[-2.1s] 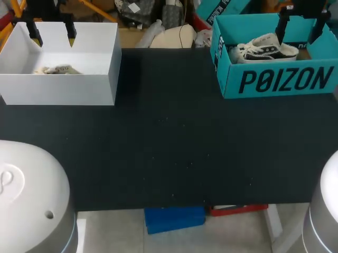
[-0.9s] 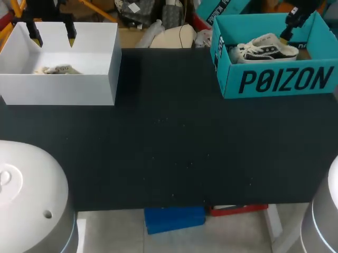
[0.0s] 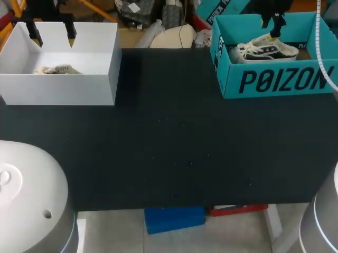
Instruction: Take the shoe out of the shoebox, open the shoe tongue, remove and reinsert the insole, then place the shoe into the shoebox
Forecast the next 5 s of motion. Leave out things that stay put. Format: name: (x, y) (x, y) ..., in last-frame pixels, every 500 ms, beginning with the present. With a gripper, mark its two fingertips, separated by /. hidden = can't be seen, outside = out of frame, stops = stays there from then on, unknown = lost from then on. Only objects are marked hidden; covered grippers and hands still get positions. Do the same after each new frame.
black and white canvas shoe: (265, 52) (265, 52) (265, 52) (265, 52) (265, 50) (268, 45) (282, 29) (270, 23) (216, 47) (162, 71) (156, 115)
robot's right gripper: (270, 41)/(264, 29) (272, 48)/(269, 41) (275, 54)/(272, 47) (271, 60)/(270, 55) (271, 59)/(271, 57) (275, 48)/(275, 48) (297, 28)/(297, 28) (282, 18)/(282, 18) (209, 30)/(209, 30) (171, 77)/(171, 76) (163, 124)/(163, 124)

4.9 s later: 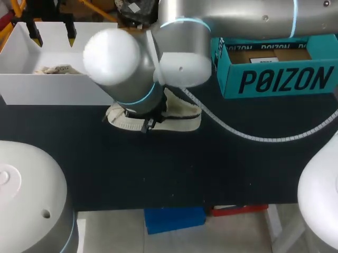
black and white canvas shoe: (154, 112) (165, 129) (165, 133) stops
robot's right gripper: (162, 118)/(162, 118) (172, 133)/(172, 133) (172, 141)/(172, 140) (174, 140)/(177, 121) (194, 115)/(195, 88) (208, 114)/(209, 87) (210, 114)/(211, 87) (220, 120)/(223, 95) (219, 131)/(221, 108) (210, 138)/(211, 116) (202, 142)/(205, 121)

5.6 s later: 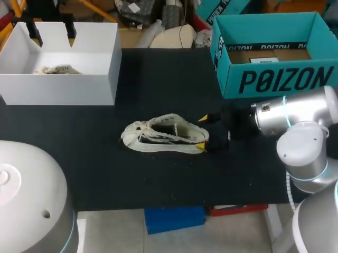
robot's left gripper: (43, 45)/(70, 45) (43, 45)/(70, 45) (43, 45)/(70, 45) (55, 42)/(83, 40) (109, 66)/(138, 65) (140, 105)/(169, 111) (138, 104)/(167, 110) (146, 116)/(174, 122) (155, 125)/(181, 133) (158, 126)/(181, 135) (166, 130)/(171, 132)
robot's right gripper: (196, 146)/(198, 125) (192, 151)/(195, 130) (190, 150)/(192, 132) stops

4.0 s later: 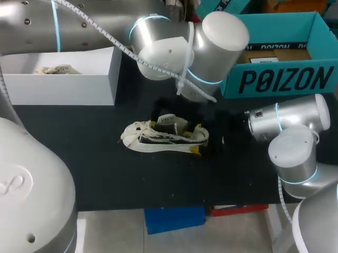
robot's left gripper: (155, 125)/(181, 133) (158, 126)/(181, 135) (166, 130)/(171, 132) (172, 125)/(173, 125) (151, 117)/(152, 117) (123, 114)/(141, 117) (110, 122)/(136, 125) (109, 128)/(135, 131) (123, 114)/(139, 118) (143, 118)/(143, 118) (146, 119)/(146, 119)

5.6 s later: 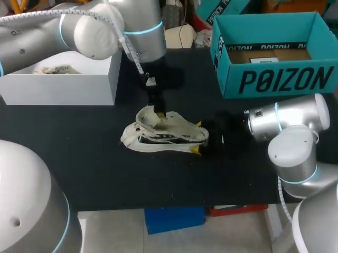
robot's left gripper: (163, 118)/(163, 118) (170, 127)/(170, 127) (171, 135)/(171, 135) (171, 145)/(171, 145) (172, 148)/(172, 148) (172, 144)/(171, 149) (168, 138)/(168, 147) (167, 136)/(168, 145) (166, 133)/(167, 140) (168, 139)/(168, 141) (171, 133)/(171, 133)

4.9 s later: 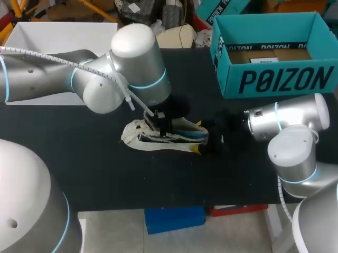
blue insole: (169, 135) (169, 135) (171, 138) (171, 138) (171, 138) (172, 138) (178, 134) (188, 121) (185, 108) (172, 98) (162, 90)
robot's left gripper: (171, 134)/(171, 135) (170, 135)/(170, 136) (176, 135)/(175, 142) (180, 134)/(178, 143) (189, 133)/(187, 143) (192, 139)/(191, 141) (191, 137)/(191, 139) (206, 115)/(206, 117) (193, 93)/(193, 94) (172, 78)/(171, 79) (159, 62)/(159, 63)

